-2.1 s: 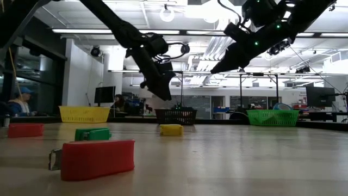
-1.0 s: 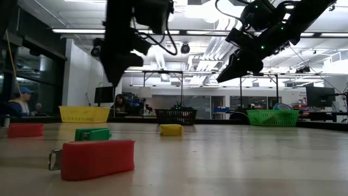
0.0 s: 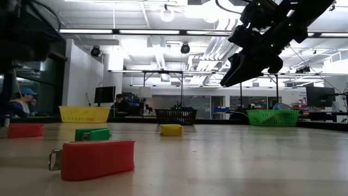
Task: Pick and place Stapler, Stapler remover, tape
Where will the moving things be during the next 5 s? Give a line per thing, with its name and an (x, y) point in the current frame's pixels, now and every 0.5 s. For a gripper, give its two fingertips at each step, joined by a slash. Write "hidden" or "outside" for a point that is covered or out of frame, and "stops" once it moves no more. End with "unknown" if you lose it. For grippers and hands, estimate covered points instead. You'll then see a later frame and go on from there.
blue tape roll: hidden hidden hidden hidden hidden (50, 76) (107, 50) (158, 39) (173, 32) (180, 24) (184, 21)
robot's left gripper: outside outside outside outside outside (23, 90)/(24, 90) (110, 38)/(111, 38) (156, 41)/(157, 41) (173, 34)/(174, 33) (178, 28)/(179, 27) (179, 26)/(180, 26)
robot's right gripper: (225, 86)/(220, 85) (225, 85)/(221, 84) (226, 85)/(221, 84) (229, 86)/(223, 86) (229, 86)/(224, 85) (225, 78)/(219, 78) (201, 50)/(193, 53) (192, 36)/(185, 39) (189, 26)/(183, 30) (191, 14)/(184, 19) (188, 11)/(185, 13)

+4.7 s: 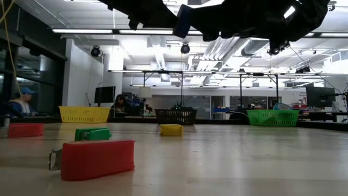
blue tape roll: (183, 21) (184, 21) (184, 34) (209, 75) (238, 89) (250, 94) (256, 99) (259, 107) (258, 110) stops
robot's left gripper: (178, 27)/(179, 27) (179, 26)/(181, 25) (174, 33)/(180, 30) (159, 41)/(168, 41) (151, 46)/(160, 48) stops
robot's right gripper: (190, 10)/(184, 15) (187, 13)/(186, 14) (184, 31)/(184, 32) (200, 73)/(200, 73) (235, 92)/(236, 92) (237, 95)/(238, 95) (250, 98)/(252, 98) (254, 104)/(256, 104) (250, 106)/(255, 106) (248, 105)/(258, 104) (243, 105)/(252, 105)

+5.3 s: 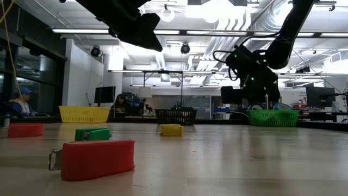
robot's left gripper: (152, 47)/(161, 49) (152, 47)/(161, 50) (151, 51)/(159, 54) (152, 50)/(160, 53) (150, 51)/(158, 55) (127, 60)/(135, 63) (109, 75)/(117, 76) (109, 76)/(114, 73) stops
robot's right gripper: (239, 104)/(249, 104) (223, 99)/(228, 94) (204, 105)/(202, 100) (199, 90)/(193, 88) (182, 104)/(175, 101) (176, 124)/(169, 118) (177, 126)/(170, 120) (177, 132)/(170, 126) (178, 133)/(172, 128) (177, 132)/(173, 129) (175, 130)/(172, 128)

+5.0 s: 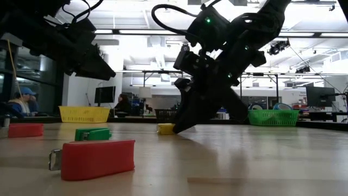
small yellow stapler: (169, 129) (157, 107) (147, 84) (138, 71) (133, 66) (132, 63) (131, 63) (131, 64) (131, 64) (131, 65) (130, 68)
robot's left gripper: (109, 76)/(114, 73) (120, 60)/(124, 55) (128, 63)/(129, 60) (130, 68)/(128, 66) (130, 67)/(128, 65) (131, 65)/(129, 63) (131, 63)/(130, 62) (131, 62)/(130, 61) (131, 62)/(130, 62) (131, 62)/(130, 62) (130, 66)/(130, 66)
robot's right gripper: (175, 130)/(172, 128) (162, 110)/(162, 107) (147, 78)/(148, 76) (141, 72)/(142, 71) (137, 69)/(138, 67) (135, 64)/(135, 63) (135, 64)/(136, 64) (136, 66)/(137, 66) (136, 66)/(137, 65) (136, 66)/(137, 65) (145, 82)/(147, 78)

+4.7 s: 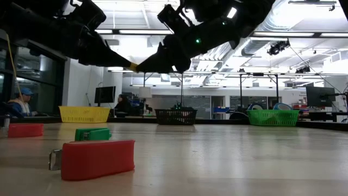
small yellow stapler: (131, 66) (127, 69) (113, 76) (96, 100) (90, 101) (92, 102) (92, 107) hidden hidden hidden hidden
robot's left gripper: (131, 64)/(130, 63) (127, 66)/(128, 67) (110, 73)/(114, 74) (91, 96)/(95, 96) (89, 96)/(93, 96) (90, 97)/(93, 96) (90, 105)/(96, 105) (91, 103)/(101, 102) (99, 92)/(109, 91) (96, 89)/(106, 88) (97, 82)/(107, 80)
robot's right gripper: (137, 68)/(139, 67) (154, 92)/(156, 87) (167, 103)/(168, 99) (170, 106)/(171, 101) (169, 106)/(170, 102) (169, 106)/(170, 102) (169, 106)/(171, 102) (173, 110)/(174, 106) (176, 111)/(174, 106) (194, 102)/(191, 98) (234, 74)/(230, 74)

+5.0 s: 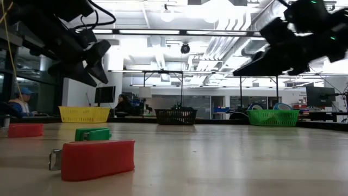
robot's left gripper: (97, 82)/(107, 80) (97, 84)/(107, 81) (96, 86)/(106, 83) (91, 94)/(101, 91) (90, 95)/(100, 92) (90, 96)/(100, 93) (90, 96)/(100, 94) (93, 95)/(103, 92) (93, 96)/(103, 92) (84, 105)/(90, 98) (74, 98)/(81, 91)
robot's right gripper: (234, 74)/(230, 74) (253, 73)/(249, 75) (262, 89)/(256, 90) (268, 79)/(261, 81) (275, 76)/(268, 79) (277, 71)/(269, 74) (277, 64)/(269, 68) (280, 48)/(272, 53) (282, 43)/(273, 48) stops

